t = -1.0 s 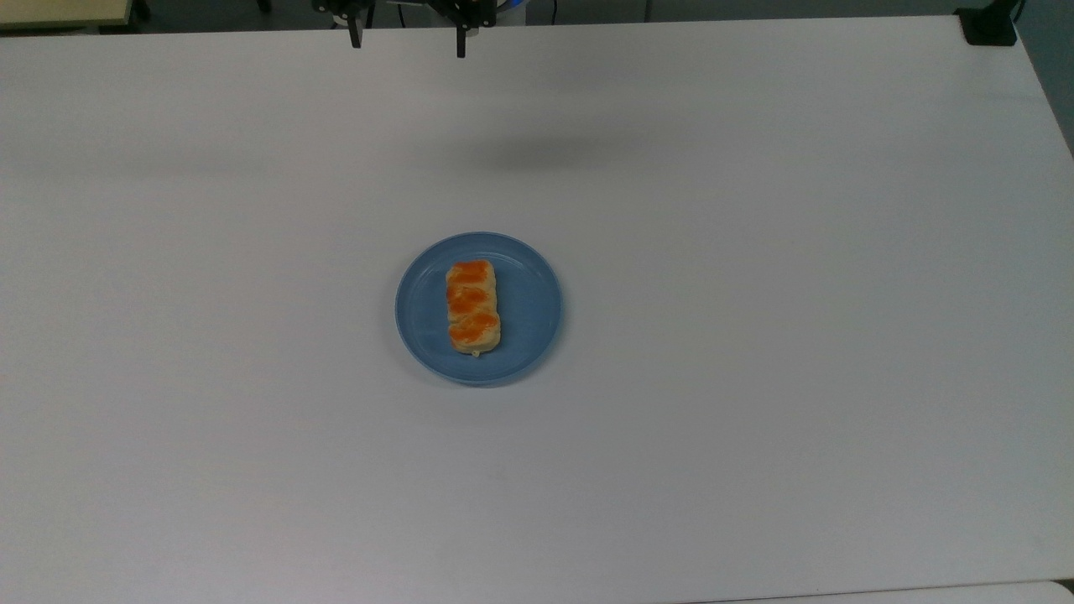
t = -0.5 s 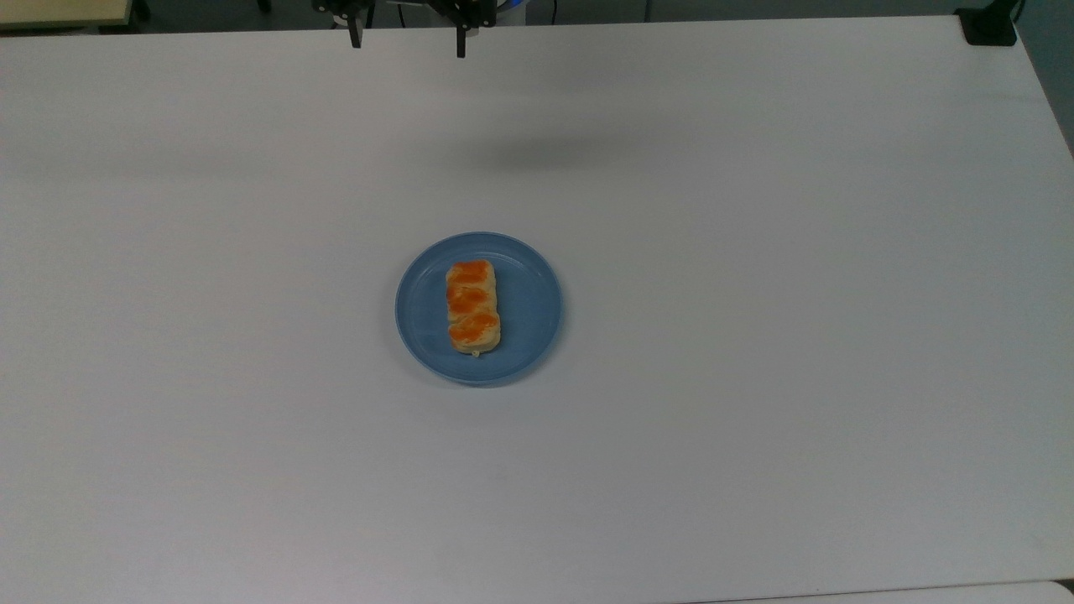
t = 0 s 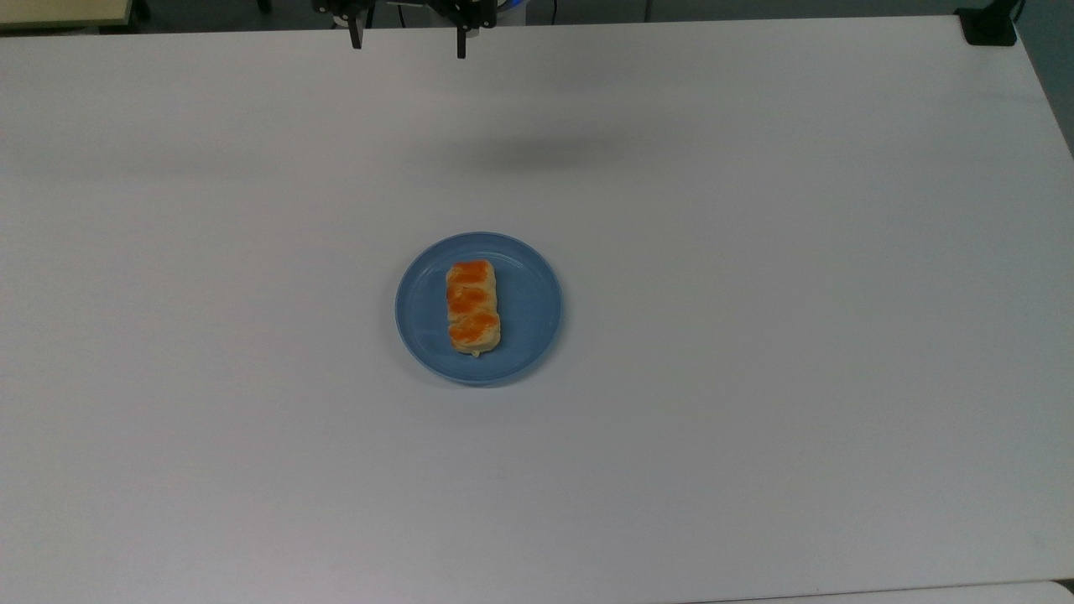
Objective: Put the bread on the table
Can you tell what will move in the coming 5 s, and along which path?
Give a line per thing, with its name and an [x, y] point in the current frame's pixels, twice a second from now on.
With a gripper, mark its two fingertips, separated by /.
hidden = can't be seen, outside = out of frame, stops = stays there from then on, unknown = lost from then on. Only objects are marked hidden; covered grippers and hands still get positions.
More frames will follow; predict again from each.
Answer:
golden bread roll: [473, 307] [473, 307] [473, 307] [473, 307] [474, 307] [476, 308] [436, 301] [306, 269] [282, 308] [289, 314] [289, 314]
gripper: [362, 42]/[457, 52] [370, 100]/[463, 107] [397, 223]/[479, 228] [434, 289]/[510, 292] [440, 303]/[514, 307] [459, 310]/[497, 312] [443, 304]/[474, 305] [297, 269]/[331, 269] [265, 305]/[301, 305] [245, 307]/[319, 307] [316, 231]/[405, 234]

